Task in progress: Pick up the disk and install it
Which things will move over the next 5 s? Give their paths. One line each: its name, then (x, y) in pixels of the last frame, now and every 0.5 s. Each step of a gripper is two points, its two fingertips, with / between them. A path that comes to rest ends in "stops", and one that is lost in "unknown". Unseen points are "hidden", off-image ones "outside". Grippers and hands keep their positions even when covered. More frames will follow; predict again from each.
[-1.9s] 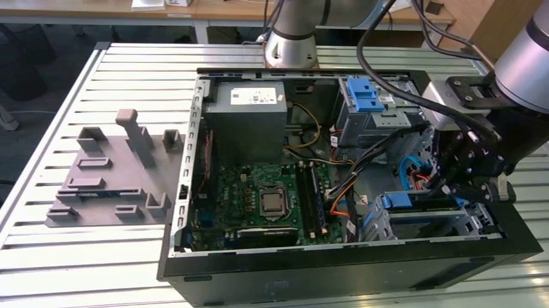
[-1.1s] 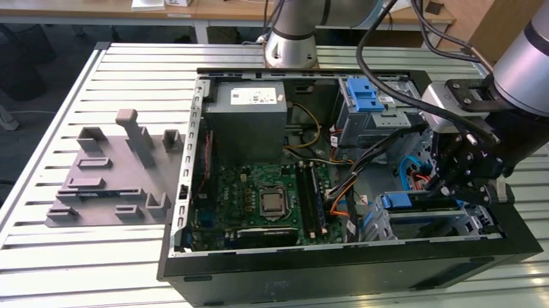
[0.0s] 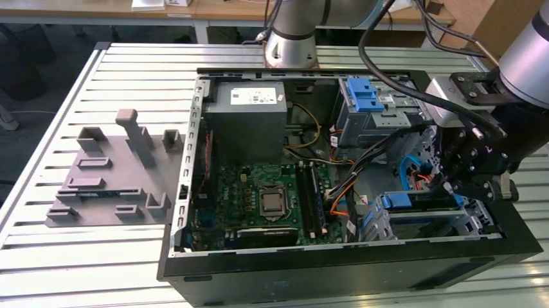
gripper: (437, 187)/(439, 191) (438, 189)/(438, 189) (439, 188)/(439, 188) (440, 187)/(440, 187) (440, 186)/(441, 187) (439, 186)/(440, 186) (436, 186)/(436, 187) (429, 187)/(429, 187) (428, 185)/(428, 185) (430, 180)/(430, 180) (431, 175)/(431, 175)

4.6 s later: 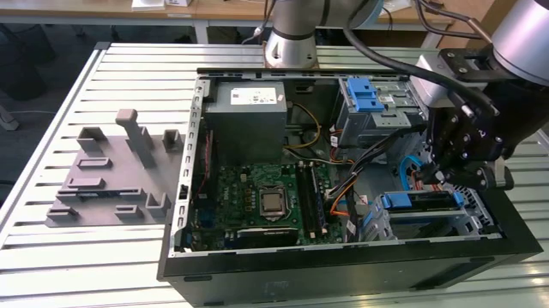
gripper: (430, 179)/(430, 179) (431, 174)/(431, 174) (431, 169)/(431, 170) (429, 167)/(429, 168) (425, 163)/(428, 168) (422, 160)/(426, 169) (419, 162)/(423, 172) (419, 166)/(422, 171) (420, 169)/(421, 173) (421, 177)/(422, 180) (421, 181)/(422, 185)

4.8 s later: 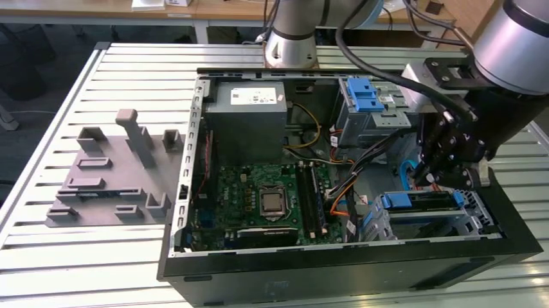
gripper: (420, 179)/(422, 182) (422, 185)/(423, 189) (423, 187)/(424, 191) stops

